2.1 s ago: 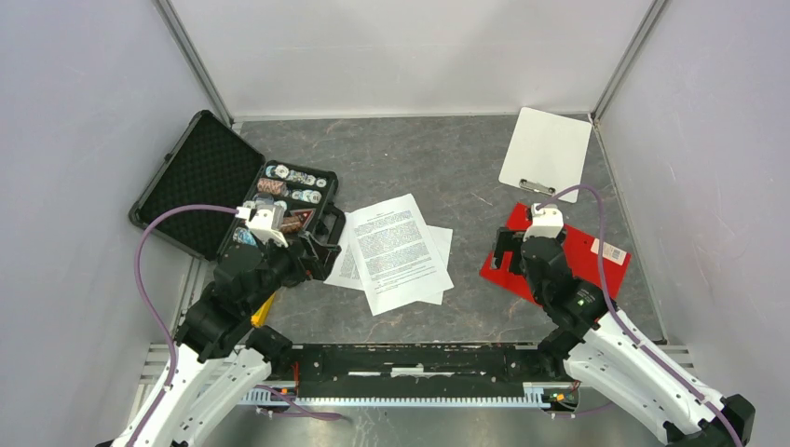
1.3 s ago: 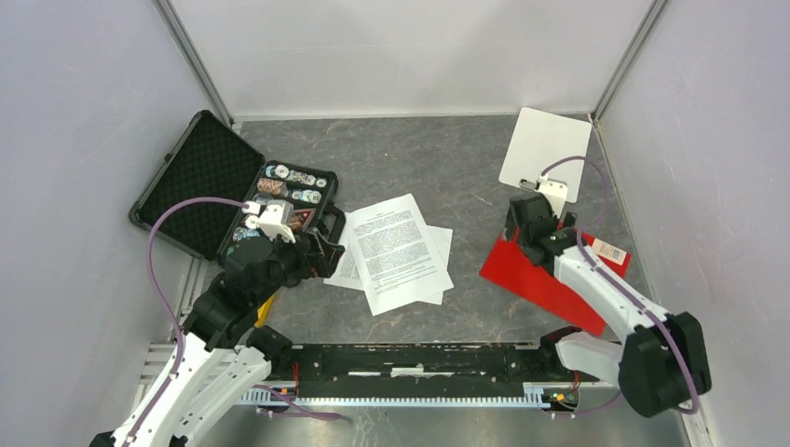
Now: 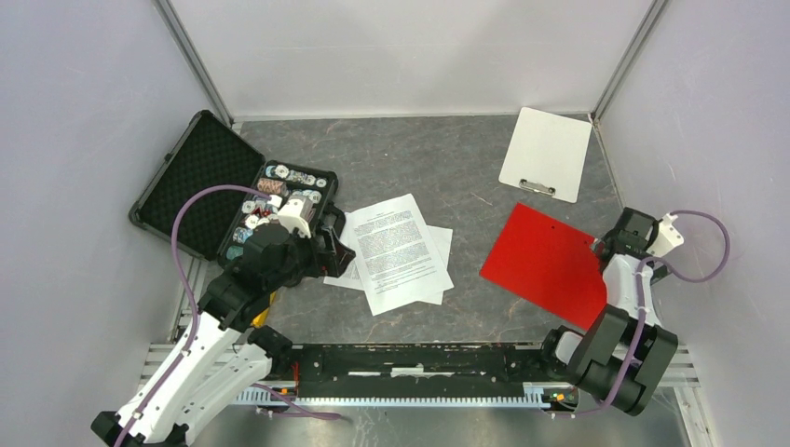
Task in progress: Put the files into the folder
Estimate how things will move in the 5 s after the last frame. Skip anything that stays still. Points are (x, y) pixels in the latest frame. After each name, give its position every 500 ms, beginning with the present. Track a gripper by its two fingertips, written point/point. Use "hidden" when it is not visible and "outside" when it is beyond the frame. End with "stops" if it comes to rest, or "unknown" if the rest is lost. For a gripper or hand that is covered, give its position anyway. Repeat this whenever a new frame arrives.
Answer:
red folder with black interior: (557, 267) (557, 267) (537, 254) (535, 254) (525, 250) (514, 236) (508, 226) (506, 217) (505, 211) (496, 190) (494, 203)
robot's left gripper: (324, 249)/(354, 252) (331, 245)/(358, 246) (408, 225)/(430, 227) (451, 212)/(470, 214) (467, 221)/(485, 222) (459, 218)/(477, 219) (450, 216)/(469, 217) (448, 217)/(466, 218) (446, 216)/(464, 217) (426, 176)/(448, 200) (411, 196)/(428, 234)
robot's right gripper: (608, 256)/(631, 285) (594, 256)/(619, 283) (560, 238)/(588, 257) (578, 241)/(607, 262) (558, 240)/(583, 260) (553, 217)/(576, 233) (543, 207)/(565, 219) (542, 193)/(556, 198) (543, 193)/(543, 193) (549, 184)/(549, 184) (534, 194)/(534, 194)

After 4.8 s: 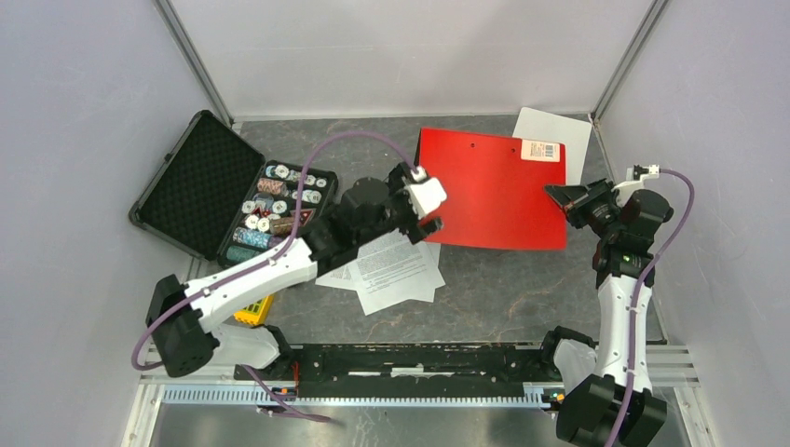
red folder with black interior: (492, 190) (494, 216) (486, 211) (485, 210) (489, 203) (500, 162) (466, 166) (472, 199) (484, 235) (489, 251) (492, 257)
stack of printed papers: (385, 254) (399, 265) (393, 264) (393, 264) (393, 264) (399, 265) stops
robot's left gripper: (422, 182)/(442, 217) (396, 207)/(414, 249) (442, 240)/(445, 282) (465, 225)/(467, 256) (473, 210)/(473, 210) (454, 177)/(454, 177) (404, 153)/(404, 153) (443, 216)/(443, 216) (416, 228)/(416, 228) (408, 232)/(408, 232) (408, 241)/(411, 240)
robot's right gripper: (546, 187)/(546, 187) (536, 190)/(536, 190) (536, 193)/(536, 193) (536, 193)/(536, 193) (540, 179)/(541, 187) (553, 148)/(571, 156) (554, 151)/(581, 153) (542, 177)/(562, 181) (486, 220)/(500, 221) (481, 229)/(494, 228) (481, 243)/(492, 241)

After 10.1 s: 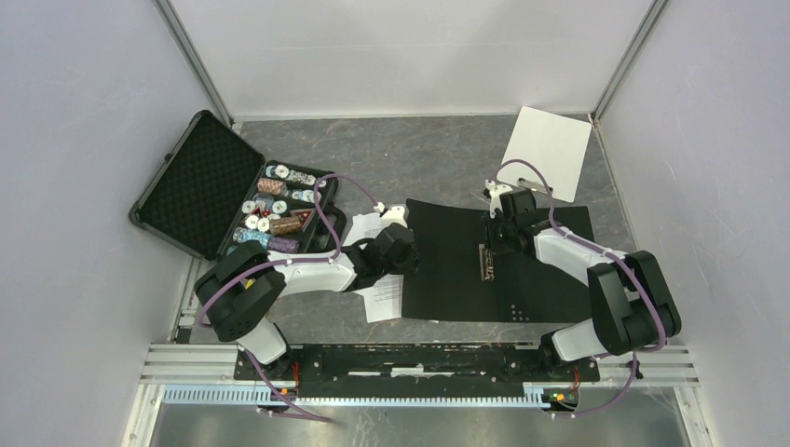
robot's right gripper: (487, 246)/(489, 245) (487, 243)/(490, 242) (491, 231)/(495, 231) (486, 237)/(489, 236) (486, 239)/(488, 238) (485, 240)/(486, 240) (484, 239)/(485, 239) (487, 250)/(492, 249) (485, 272)/(495, 270) (489, 222)/(495, 221) (489, 239)/(493, 239)

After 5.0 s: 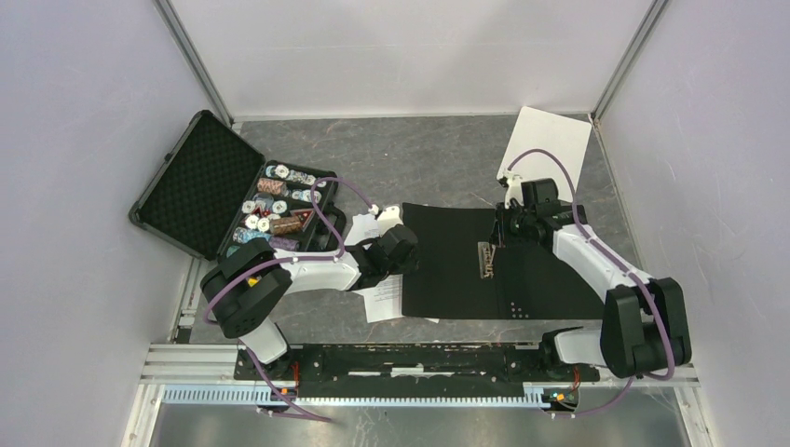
robot's left gripper: (408, 258)/(415, 257) (408, 257)/(415, 256) (409, 255)/(416, 253) (408, 254)/(415, 253) (409, 253)/(416, 252) (416, 254)/(422, 253) (422, 253)/(422, 253) (422, 246)/(422, 246) (419, 245)/(419, 245) (418, 250)/(422, 249) (404, 253)/(428, 251)
robot's right gripper: (490, 240)/(494, 240) (488, 256)/(501, 254) (477, 241)/(494, 238) (468, 248)/(481, 244) (474, 271)/(490, 267) (468, 267)/(485, 260) (435, 293)/(451, 267) (425, 307)/(440, 276) (427, 307)/(441, 278) (432, 298)/(454, 271) (436, 288)/(462, 264)

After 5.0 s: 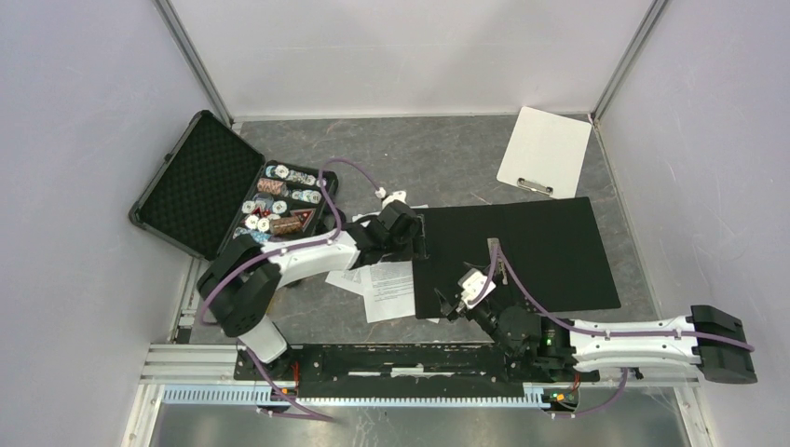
robot's left gripper: (403, 253)/(427, 251) (343, 251)/(364, 243) (349, 254)/(371, 246) (358, 250)/(378, 242) (369, 249)/(386, 241) (354, 261)/(376, 253) (360, 257)/(382, 250) (368, 258)/(389, 250) (361, 276)/(386, 270) (361, 283)/(386, 276) (367, 280)/(391, 272)
robot's right gripper: (436, 287)/(462, 263) (417, 268)/(436, 254) (404, 269)/(421, 256) (411, 280)/(427, 268) (412, 283)/(428, 271) (412, 283)/(428, 271) (412, 283)/(428, 272) (413, 282)/(428, 271) (413, 283)/(428, 271) (415, 284)/(430, 273) (425, 286)/(440, 275)

